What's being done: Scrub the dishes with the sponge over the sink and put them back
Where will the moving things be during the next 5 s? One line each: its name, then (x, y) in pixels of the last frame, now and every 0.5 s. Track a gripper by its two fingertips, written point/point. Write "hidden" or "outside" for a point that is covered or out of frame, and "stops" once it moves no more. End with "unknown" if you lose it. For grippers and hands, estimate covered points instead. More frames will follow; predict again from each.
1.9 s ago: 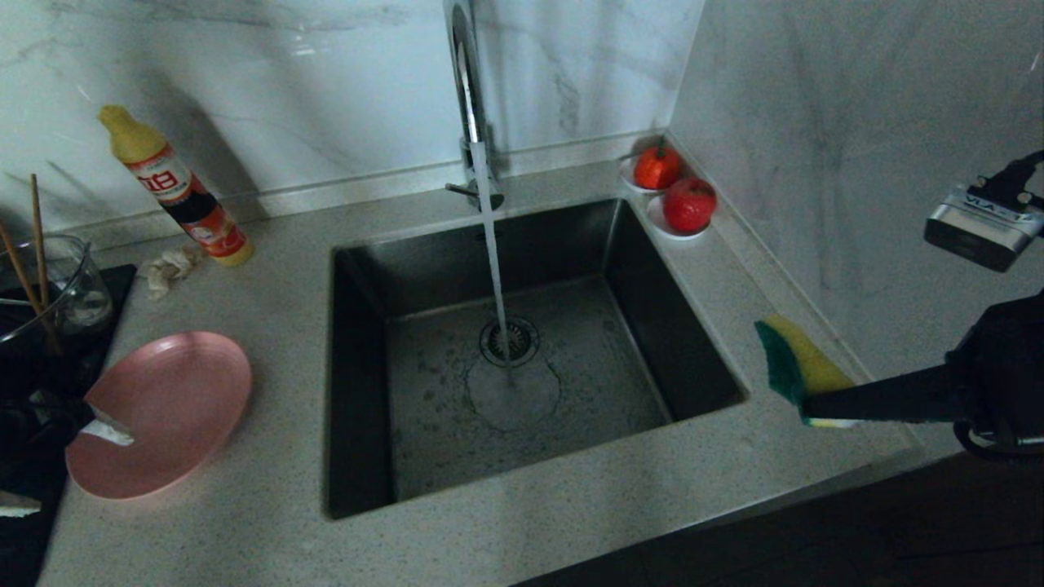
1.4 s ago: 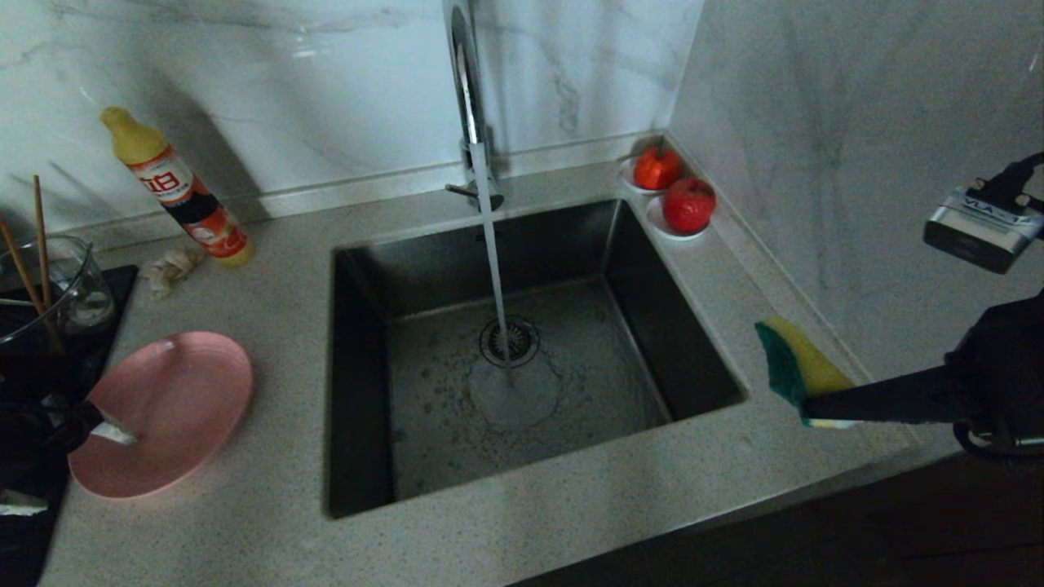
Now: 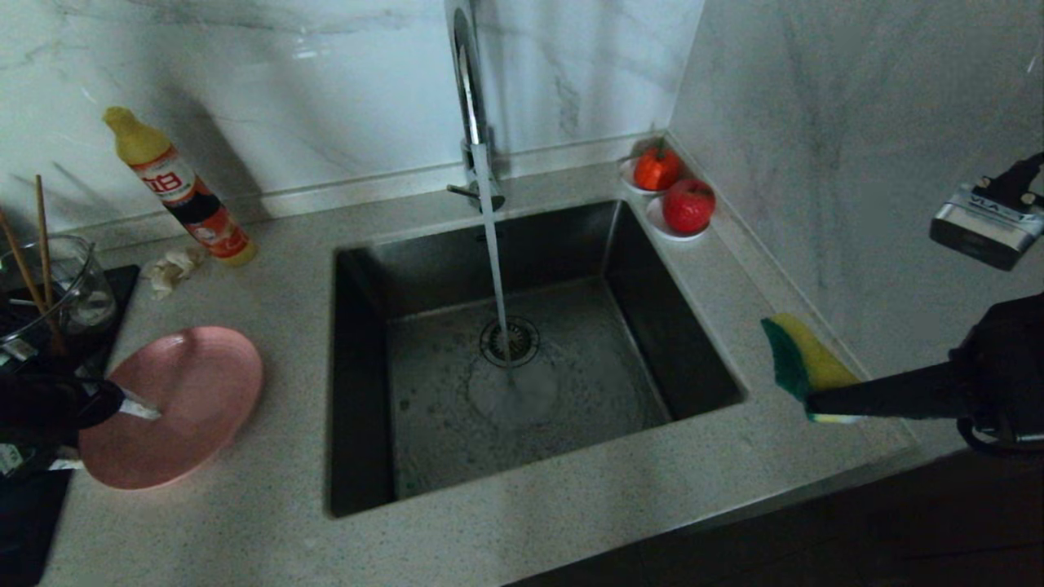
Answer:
pink plate: (171, 408) (185, 356) (197, 339) (283, 316) (369, 293) (440, 294) (476, 297) (516, 326) (481, 320) (419, 268) (377, 188)
yellow and green sponge: (809, 367) (811, 365) (809, 365) (812, 365) (816, 364) (814, 367) (816, 370) (817, 373) (824, 381) (835, 397) (845, 419)
robot's left gripper: (103, 455)/(157, 410) (124, 416)/(126, 415) (121, 384)/(122, 382) (167, 342)/(168, 341) (291, 313)/(292, 312) (368, 317)/(369, 316) (410, 317)/(411, 317) (449, 337)/(450, 336) (421, 329)/(422, 329) (331, 291)/(332, 290) (301, 221)/(302, 221)
robot's right gripper: (819, 405)/(820, 405) (820, 402)/(820, 402) (818, 405)/(818, 405) (821, 408)/(821, 408) (828, 403)/(829, 403) (823, 405)/(824, 405) (824, 408)/(824, 408) (825, 412)/(826, 412) (829, 422)/(829, 422) (855, 451)/(855, 451) (870, 479)/(870, 479)

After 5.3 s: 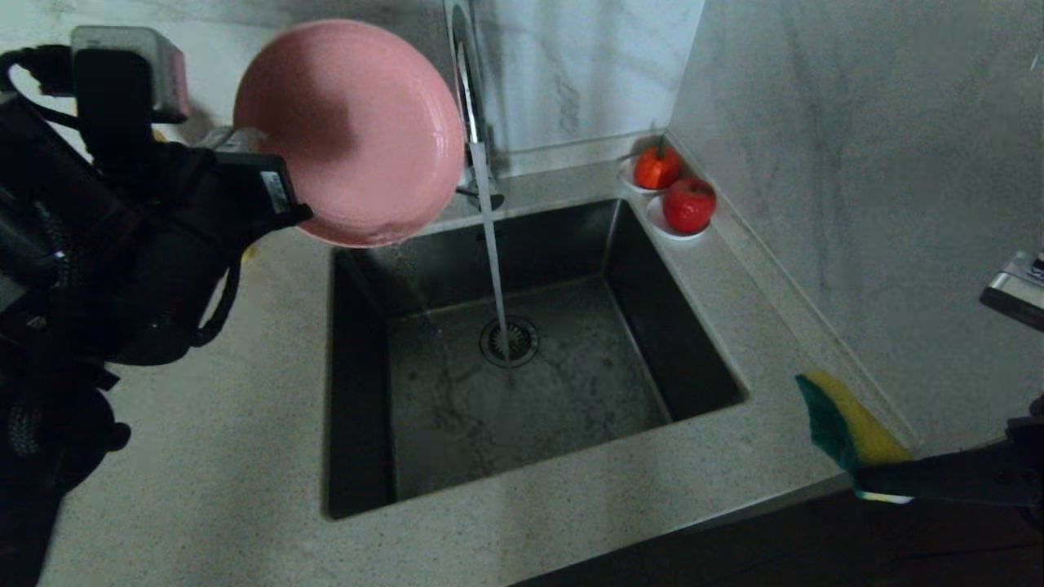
pink plate: (349, 134) (300, 78) (317, 91) (395, 143) (470, 191) (512, 210) (555, 228) (581, 237) (577, 235) (571, 257) (556, 256)
yellow and green sponge: (851, 434) (850, 438) (866, 423) (910, 408) (913, 391) (788, 365) (663, 340) (573, 340) (546, 353) (540, 334) (530, 310)
robot's left gripper: (247, 139)/(249, 139) (177, 79)/(179, 79) (193, 99)/(194, 99) (225, 145)/(227, 145) (348, 181)/(349, 181) (394, 200)/(395, 200) (439, 197)/(440, 197) (468, 236)/(469, 236) (446, 218)/(448, 218) (442, 256)/(443, 256) (427, 245)/(428, 245)
robot's right gripper: (867, 482)/(867, 482) (864, 485)/(864, 485) (887, 478)/(887, 477) (947, 502)/(945, 500) (1034, 477)/(1030, 475) (912, 373)/(908, 372) (686, 370)/(686, 370) (565, 384)/(566, 384) (543, 405)/(544, 404) (536, 368)/(538, 368) (536, 349)/(537, 349)

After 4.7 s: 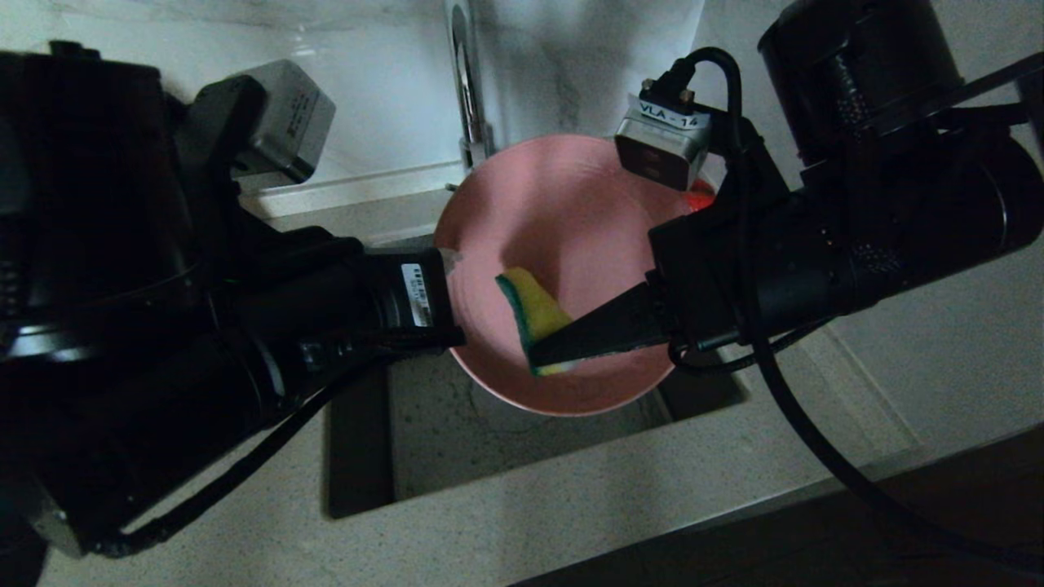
pink plate: (571, 276) (555, 260) (550, 278) (541, 292) (530, 228) (543, 240) (544, 261) (520, 247) (519, 211) (565, 248) (589, 295)
yellow and green sponge: (537, 320) (529, 306) (536, 290) (555, 271) (557, 284) (538, 288) (536, 280) (563, 266) (561, 278) (536, 289) (545, 279)
robot's left gripper: (439, 257)/(441, 257) (422, 243)/(423, 243) (421, 268)/(423, 268) (404, 272)/(406, 273) (377, 202)/(378, 201) (408, 224)/(409, 224) (418, 264)/(419, 265) (384, 253)/(386, 253) (371, 178)/(372, 178) (420, 209)/(422, 209) (451, 283)/(452, 283)
robot's right gripper: (534, 356)/(535, 356) (542, 334)/(544, 334) (558, 287)/(559, 288) (583, 274)/(584, 275) (597, 290)/(598, 291) (554, 298)/(556, 299) (547, 269)/(549, 269) (588, 254)/(589, 255) (589, 285)/(591, 286) (554, 296)/(555, 296) (579, 268)/(581, 268)

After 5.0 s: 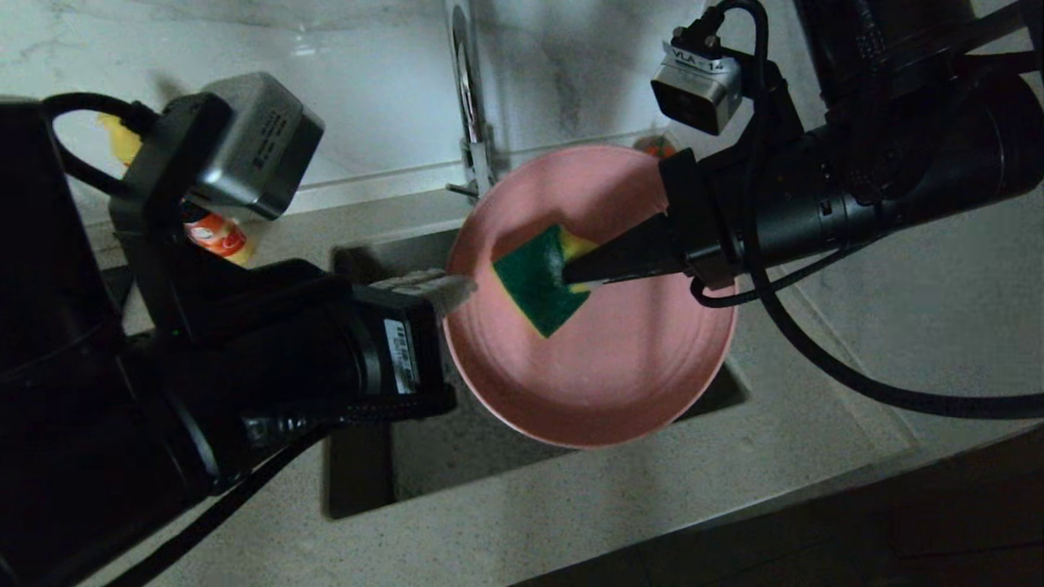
pink plate: (589, 295) (583, 270) (543, 311) (494, 299) (479, 341) (496, 343) (500, 307) (507, 308) (517, 322) (496, 314) (440, 297)
yellow and green sponge: (545, 279) (560, 270) (636, 233) (692, 214) (748, 189) (784, 201) (776, 219) (777, 223) (778, 223) (777, 236) (777, 259)
robot's left gripper: (451, 283)/(452, 283) (422, 277)/(424, 277) (407, 272)/(408, 272) (374, 262)/(375, 262) (377, 317)/(378, 317) (411, 346)/(412, 346) (429, 307)/(430, 306) (439, 310)/(439, 310) (450, 321)/(451, 321) (430, 317)/(431, 317) (367, 283)/(368, 283)
robot's right gripper: (579, 268)/(581, 268) (617, 259)/(618, 260) (666, 245)/(667, 246) (704, 238)/(705, 239) (759, 208)/(760, 209) (793, 223)/(793, 224) (781, 244)/(782, 245) (778, 248)/(779, 249) (779, 245)/(780, 246) (779, 259)/(780, 260) (778, 281)/(779, 282)

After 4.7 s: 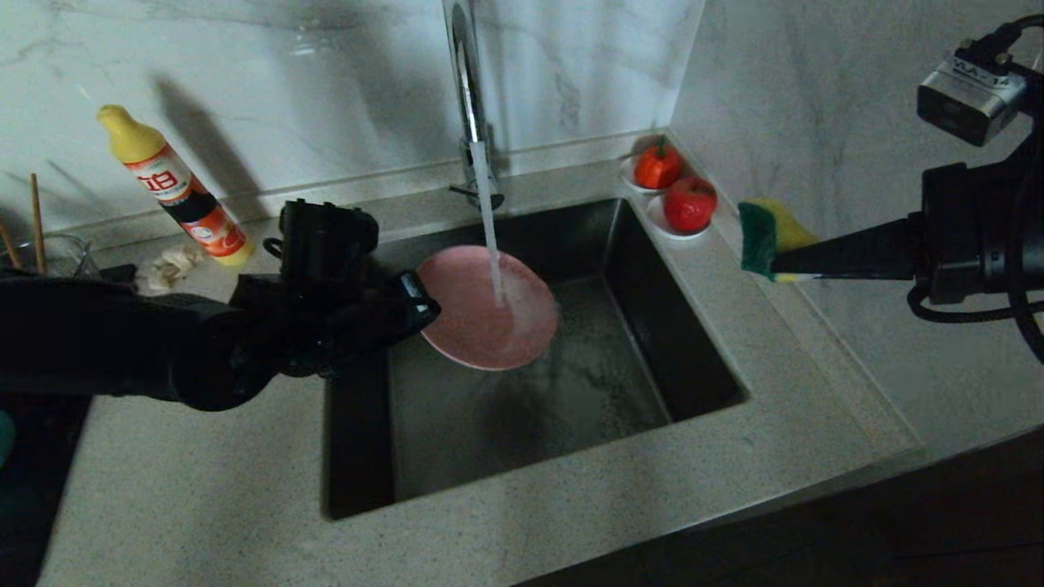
pink plate: (485, 308) (417, 291) (345, 248) (295, 166) (299, 195) (323, 282) (299, 315) (209, 311) (160, 330) (168, 339) (165, 350)
yellow and green sponge: (777, 241) (778, 268) (782, 302) (786, 317) (789, 319) (791, 319) (794, 334) (793, 344) (788, 345) stops
robot's left gripper: (413, 304)/(414, 303) (339, 276)/(341, 276) (254, 224)/(256, 224) (178, 127)/(180, 127) (156, 98)/(158, 99) (235, 237)/(236, 238) (217, 284)/(219, 284) (97, 306)/(99, 306) (50, 352)/(51, 352) (71, 364)/(73, 364) (80, 376)/(81, 375)
robot's right gripper: (779, 265)/(780, 266) (779, 292)/(780, 292) (784, 332)/(785, 332) (790, 351)/(791, 352) (792, 346)/(792, 347) (795, 351)/(795, 352) (801, 370)/(801, 370) (798, 381)/(799, 381) (791, 378)/(792, 378) stops

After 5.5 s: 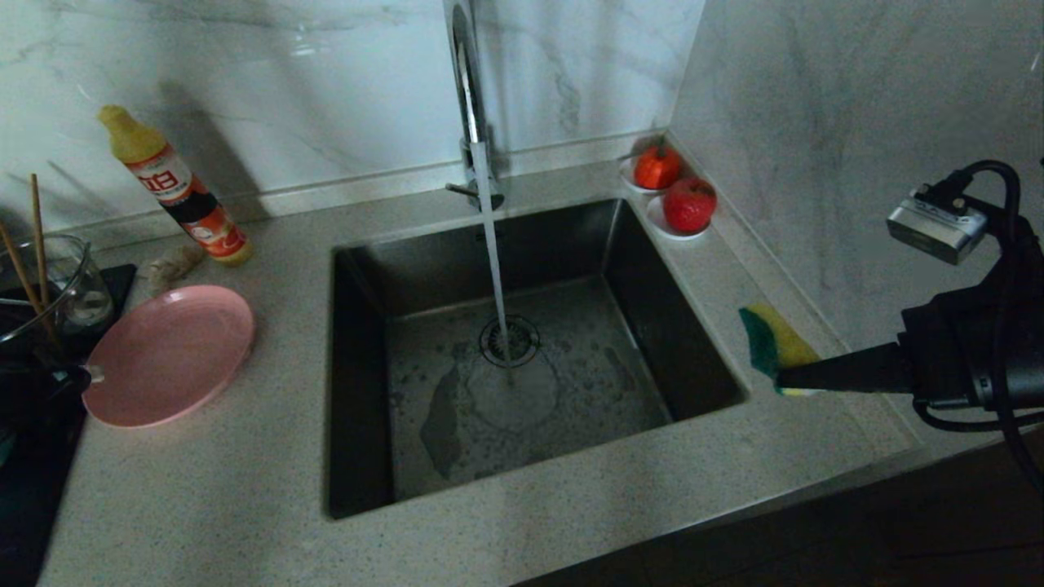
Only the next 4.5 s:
yellow and green sponge: (781, 349) (781, 350) (781, 352) (790, 351) (814, 368) (831, 402) (820, 408) (808, 415) (804, 400) (793, 383)
robot's left gripper: (69, 391)/(96, 372) (14, 350)/(77, 308) (124, 240)/(135, 233) (172, 264)/(174, 263) (166, 327)/(168, 327) (170, 344)/(171, 344) (167, 334)/(168, 334) (163, 321)/(164, 321) stops
robot's right gripper: (783, 383)/(784, 383) (784, 383)/(784, 383) (784, 381)/(784, 381) (787, 382)/(788, 382) (819, 407)/(820, 406) (869, 466)/(870, 464) (856, 477)/(856, 476) (826, 461)/(827, 459) (825, 436)/(826, 435) (814, 419)/(815, 418)

